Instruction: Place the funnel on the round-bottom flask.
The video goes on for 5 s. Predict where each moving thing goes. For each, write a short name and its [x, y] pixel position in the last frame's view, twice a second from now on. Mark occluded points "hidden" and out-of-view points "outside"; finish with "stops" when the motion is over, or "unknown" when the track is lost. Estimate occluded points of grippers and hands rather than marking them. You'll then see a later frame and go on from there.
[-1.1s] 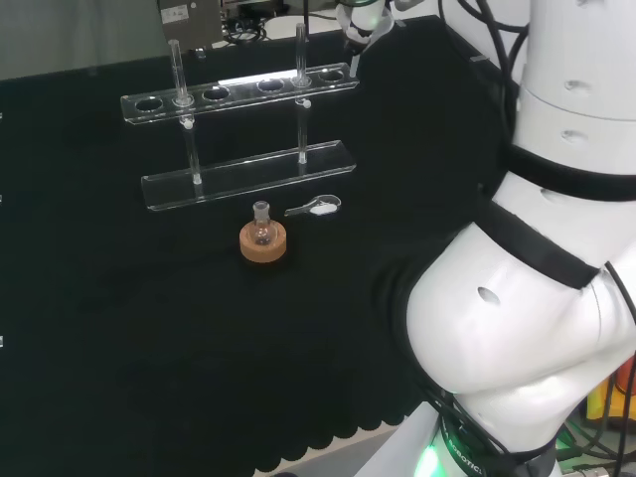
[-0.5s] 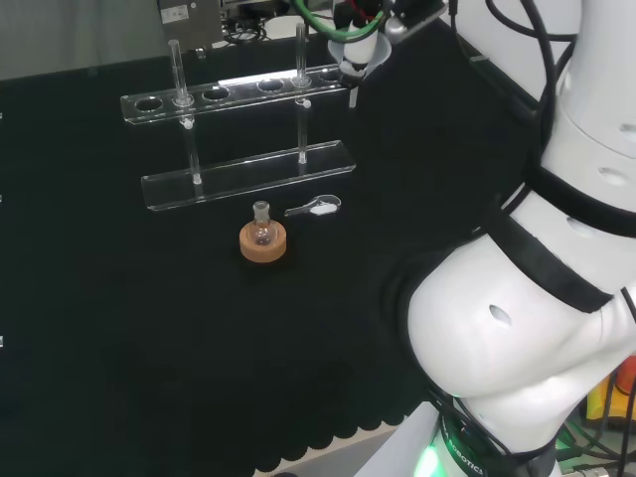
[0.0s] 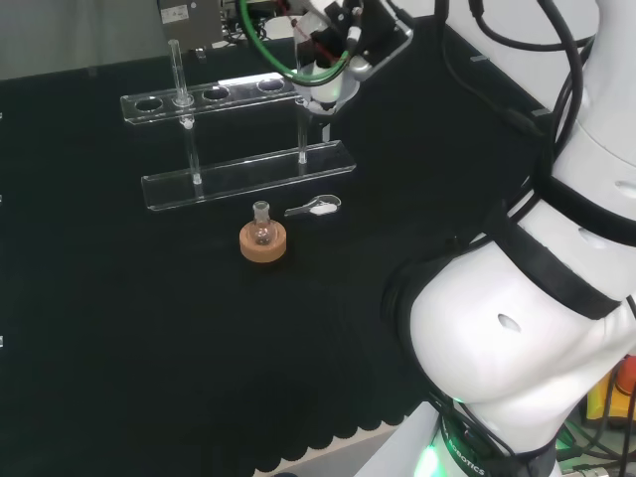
translucent plastic funnel: [327, 99] [315, 114] [302, 129] [288, 141] [272, 151] [263, 157] [257, 159] [254, 162] stops
robot's hand: [319, 98] [298, 124] [287, 133] [289, 138] [260, 153] [255, 155] [249, 158] [247, 159] [246, 161] [244, 165] [247, 168]

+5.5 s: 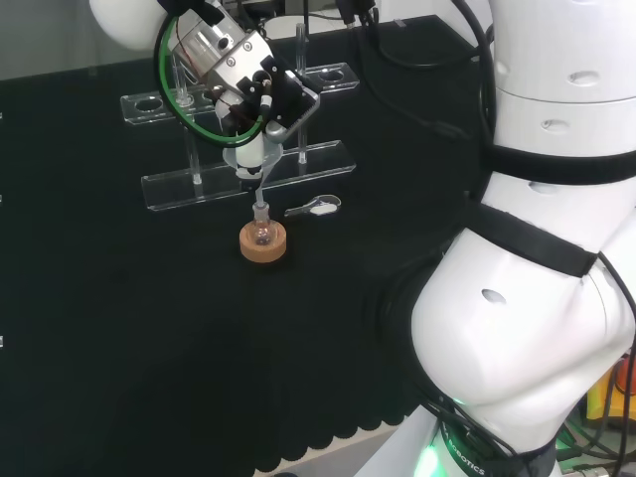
translucent plastic funnel: [254, 168] [257, 173] [258, 175] [258, 176] [259, 180] [259, 181] [261, 186] stops
robot's hand: [247, 165] [249, 172] [250, 173] [250, 175] [252, 178] [252, 181] [252, 184] [253, 175] [245, 177] [245, 163] [261, 125]

